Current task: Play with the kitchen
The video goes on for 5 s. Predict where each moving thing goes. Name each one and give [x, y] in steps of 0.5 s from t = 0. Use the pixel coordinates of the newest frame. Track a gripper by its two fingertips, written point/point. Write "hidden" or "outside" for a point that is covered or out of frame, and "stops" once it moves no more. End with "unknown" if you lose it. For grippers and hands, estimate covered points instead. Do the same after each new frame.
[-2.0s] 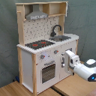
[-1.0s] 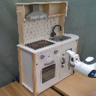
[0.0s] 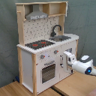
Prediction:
white toy oven door with window: [48, 73] [48, 73] [48, 73] [48, 73] [49, 74] [49, 75] [51, 77] [52, 77] [52, 78] [53, 79] [54, 79]
gripper: [60, 56]/[60, 64] [58, 56]/[59, 64] [55, 57]/[56, 64] [52, 58]/[53, 66] [52, 63]/[52, 63] [54, 63]/[54, 63] [55, 64]/[55, 64] [57, 65]/[57, 65] [57, 66]/[57, 66] [58, 68]/[58, 68] [59, 68]/[59, 68]

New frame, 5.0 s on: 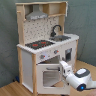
gripper: [59, 68]/[59, 68] [60, 64]/[60, 72] [64, 64]/[64, 72] [65, 60]/[66, 68] [66, 55]/[67, 63] [67, 51]/[68, 59] [67, 48]/[69, 56] [66, 46]/[69, 53] [65, 42]/[70, 49] [66, 39]/[71, 46] [66, 37]/[72, 43]

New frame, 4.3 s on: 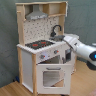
gripper: [65, 40]/[70, 47] [66, 38]/[72, 44] [67, 36]/[73, 42] [68, 37]/[75, 42] [69, 40]/[76, 45] [69, 45]/[77, 49] [70, 48]/[78, 52] [70, 52]/[78, 55] [71, 56]/[79, 59] [70, 58]/[78, 60] [68, 59]/[77, 61]

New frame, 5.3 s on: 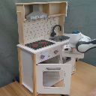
white toy oven door with window: [54, 79] [54, 79] [54, 79] [54, 79] [54, 79] [54, 79] [54, 79] [54, 79] [54, 79] [54, 80] [53, 81]
gripper: [67, 60]/[75, 61] [65, 62]/[73, 63] [63, 64]/[72, 65] [62, 65]/[70, 65] [61, 65]/[69, 65] [63, 65]/[67, 65] [64, 66]/[64, 66] [63, 66]/[63, 66] [62, 67]/[62, 67] [61, 69]/[61, 69] [60, 72]/[60, 72]

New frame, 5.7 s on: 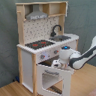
gripper: [61, 77]/[61, 77] [61, 74]/[61, 74] [61, 73]/[61, 73] [57, 72]/[66, 74] [57, 70]/[66, 72] [58, 66]/[66, 68] [58, 63]/[67, 66] [59, 61]/[68, 63] [60, 58]/[69, 61] [62, 54]/[71, 57] [63, 51]/[72, 54]

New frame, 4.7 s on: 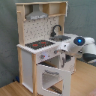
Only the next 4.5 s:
gripper: [62, 53]/[71, 56] [63, 50]/[72, 53] [64, 48]/[73, 52] [65, 47]/[73, 50] [65, 47]/[73, 50] [64, 49]/[71, 50] [62, 53]/[69, 52] [62, 57]/[69, 55] [64, 59]/[71, 57] [67, 60]/[73, 57]

